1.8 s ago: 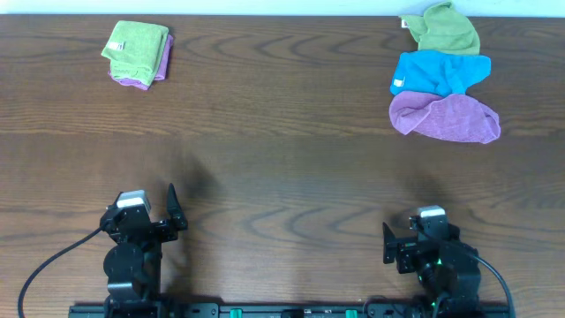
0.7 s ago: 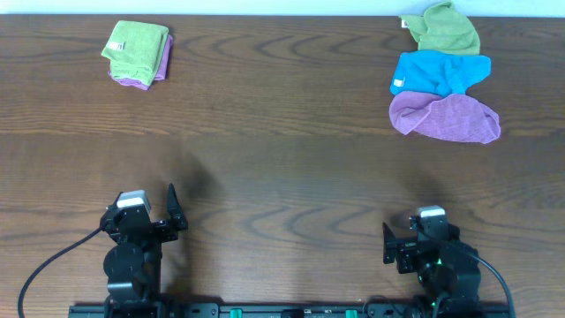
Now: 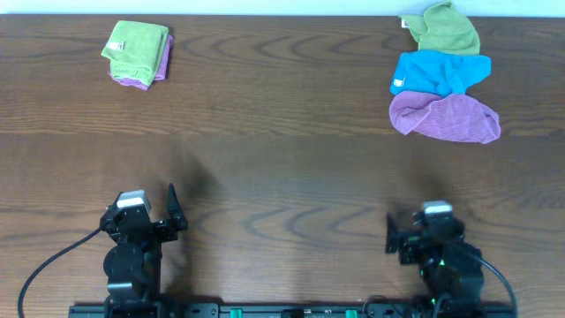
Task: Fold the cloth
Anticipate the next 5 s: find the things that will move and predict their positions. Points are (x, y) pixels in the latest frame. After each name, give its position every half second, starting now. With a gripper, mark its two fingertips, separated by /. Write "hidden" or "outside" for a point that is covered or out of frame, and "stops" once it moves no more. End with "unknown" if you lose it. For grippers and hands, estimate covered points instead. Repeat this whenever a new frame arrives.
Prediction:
purple cloth: (445, 117) (445, 117) (445, 117) (445, 117) (445, 117) (445, 117) (444, 117) (439, 114) (369, 110) (302, 103) (284, 122)
robot's right gripper: (391, 211)/(438, 207) (515, 186)/(529, 224) (515, 159)/(526, 198) (471, 82)/(492, 109) (418, 97)/(445, 115) (424, 110)/(439, 119) (426, 110)/(435, 116) (419, 106)/(419, 106) (286, 74)/(286, 74) (333, 78)/(333, 78) (231, 80)/(231, 80)

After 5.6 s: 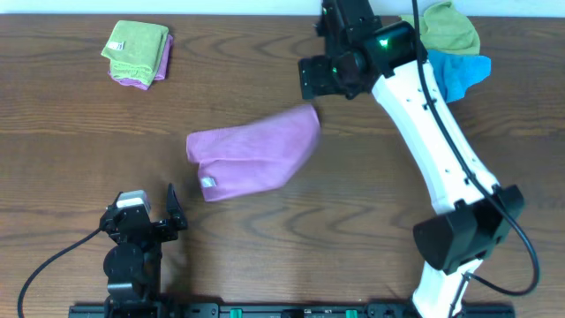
purple cloth: (252, 155) (255, 158) (255, 159) (255, 159) (256, 158) (259, 149) (264, 134) (265, 135) (265, 135) (262, 136) (253, 142)
robot's right gripper: (304, 87)/(348, 83) (303, 120)/(333, 114) (277, 161)/(300, 138) (298, 161)/(315, 141) (302, 148)/(303, 147) (288, 101)/(288, 101) (300, 65)/(341, 59) (315, 107)/(352, 105) (318, 120)/(346, 121) (304, 136)/(323, 141) (289, 154)/(304, 161)

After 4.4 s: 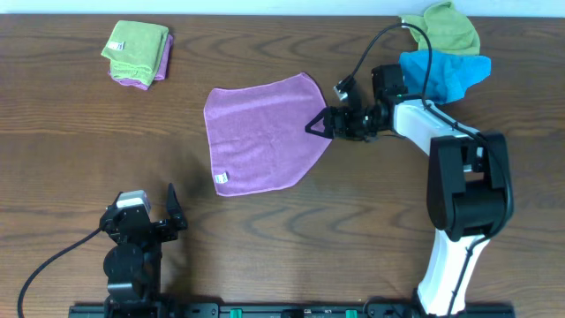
purple cloth: (265, 135) (252, 141) (254, 143) (254, 143) (254, 143) (253, 142) (251, 141) stops
robot's right gripper: (307, 130)/(328, 133) (288, 155)/(304, 163) (297, 131)/(320, 130) (290, 176)/(319, 170) (301, 188)/(326, 188) (290, 185)/(314, 184) (270, 184)/(289, 185) (274, 173)/(283, 181) (285, 124)/(317, 111) (253, 166)/(279, 145) (246, 167)/(265, 150)

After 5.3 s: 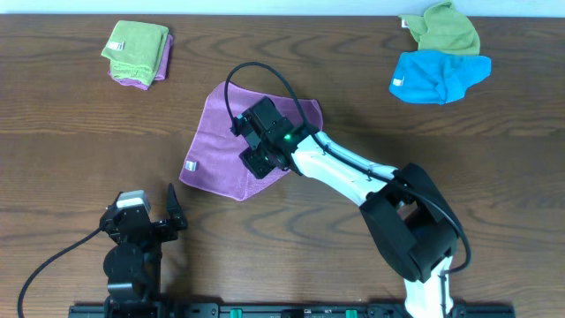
robot's left gripper: (125, 193)/(171, 186) (125, 193)/(171, 186) (125, 193)/(171, 186) (125, 193)/(171, 186) (125, 193)/(170, 186) (125, 193)/(171, 186) (125, 193)/(171, 186) (178, 192)/(207, 191) (190, 194)/(214, 193) (192, 175)/(218, 179) (169, 183)/(205, 173)
robot's right gripper: (246, 164)/(259, 153) (255, 160)/(256, 159) (242, 152)/(261, 138) (252, 155)/(260, 149) (264, 158)/(264, 158) (276, 192)/(284, 188) (268, 218)/(292, 209) (278, 210)/(320, 182) (291, 212)/(333, 178) (359, 199)/(412, 172) (370, 188)/(428, 170)

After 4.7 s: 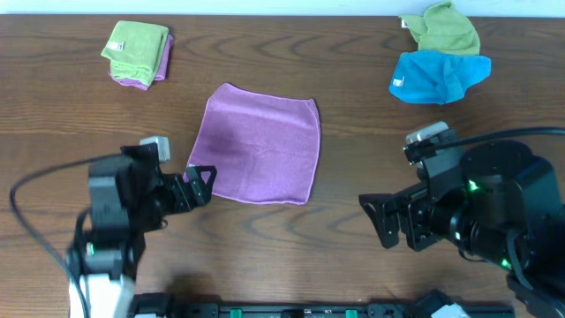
robot's left gripper: (181, 174)/(214, 169) (174, 189)/(207, 179) (188, 182)/(211, 172) (180, 177)/(202, 166) (179, 180)/(200, 169) (195, 177)/(196, 177) (210, 186)/(211, 186) (220, 189)/(221, 188) (211, 187)/(212, 187) stops
robot's right gripper: (361, 199)/(415, 174) (369, 182)/(427, 169) (384, 168)/(437, 165) (376, 161)/(426, 156) (370, 154)/(417, 149) (370, 154)/(416, 150) (338, 189)/(369, 195) (316, 209)/(342, 216) (302, 217)/(321, 223) (301, 208)/(316, 214) (306, 206)/(313, 208)

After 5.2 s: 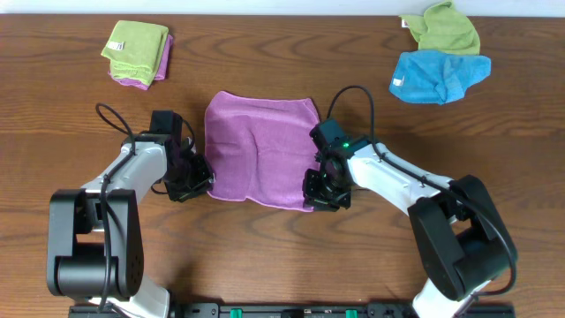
purple cloth: (263, 150) (263, 150) (268, 149) (282, 146) (285, 133) (281, 119) (279, 116) (278, 106) stops
robot's left gripper: (211, 187)/(211, 187) (211, 187)/(211, 187) (210, 173)/(211, 173) (230, 182)/(230, 181) (229, 134)/(230, 133) (222, 106)/(223, 106) (221, 106)/(221, 105) (224, 96)/(224, 96) (226, 71)/(226, 71) (225, 98)/(225, 98) (213, 108)/(229, 100)
robot's right gripper: (305, 206)/(314, 209) (309, 208)/(309, 208) (321, 203)/(321, 203) (355, 185)/(355, 185) (349, 139)/(349, 139) (331, 96)/(331, 96) (334, 102)/(334, 102) (336, 103)/(336, 103) (343, 79)/(343, 79) (347, 104)/(347, 104) (332, 103)/(364, 114)

